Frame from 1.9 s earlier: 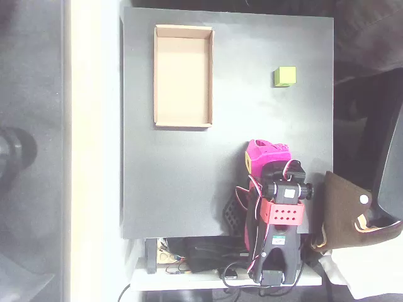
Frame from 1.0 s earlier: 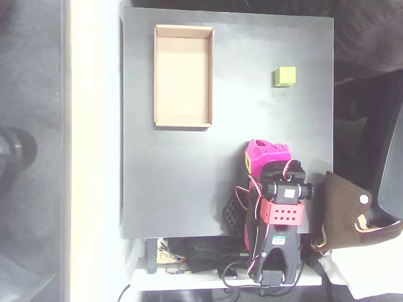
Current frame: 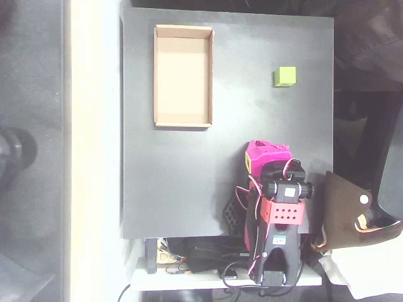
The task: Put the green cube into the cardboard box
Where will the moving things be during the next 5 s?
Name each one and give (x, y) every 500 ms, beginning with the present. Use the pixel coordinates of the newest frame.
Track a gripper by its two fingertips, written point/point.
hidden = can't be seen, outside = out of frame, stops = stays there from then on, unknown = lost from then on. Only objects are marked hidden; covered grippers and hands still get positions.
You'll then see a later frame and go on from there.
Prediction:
green cube: (285, 76) (285, 76) (285, 76) (285, 76) (285, 76) (285, 76) (285, 76) (285, 76) (283, 82) stops
gripper: (254, 145)/(254, 145) (259, 144)/(259, 144) (278, 90)/(278, 90) (285, 58)/(285, 58) (301, 47)/(301, 47) (309, 32)/(314, 32) (289, 58)/(303, 59) (282, 63)/(301, 65) (272, 73)/(290, 74) (267, 77)/(287, 77) (268, 77)/(299, 78)

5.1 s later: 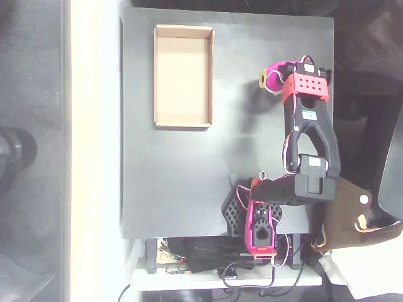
green cube: (280, 83) hidden hidden hidden hidden hidden (258, 38) (235, 49) (205, 67) (181, 81) hidden
gripper: (266, 82)/(297, 82) (266, 84)/(297, 85) (266, 84)/(296, 85) (267, 84)/(279, 85) (269, 81)/(282, 82) (289, 50)/(304, 51) (271, 38)/(288, 37) (197, 48)/(213, 40) (169, 68)/(182, 58) (174, 88)/(184, 78) (176, 96)/(186, 87)

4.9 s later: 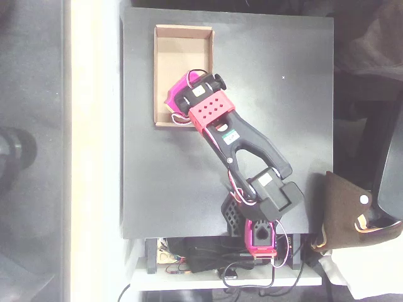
gripper: (176, 96)/(187, 87) (177, 94)/(190, 83) (177, 95)/(200, 74) (175, 69)/(205, 46) (232, 33)/(275, 17) (291, 25)/(328, 23) (294, 59)/(294, 59) (271, 93)/(271, 93) (255, 117)/(255, 117) (255, 118)/(255, 118) (251, 143)/(251, 143)

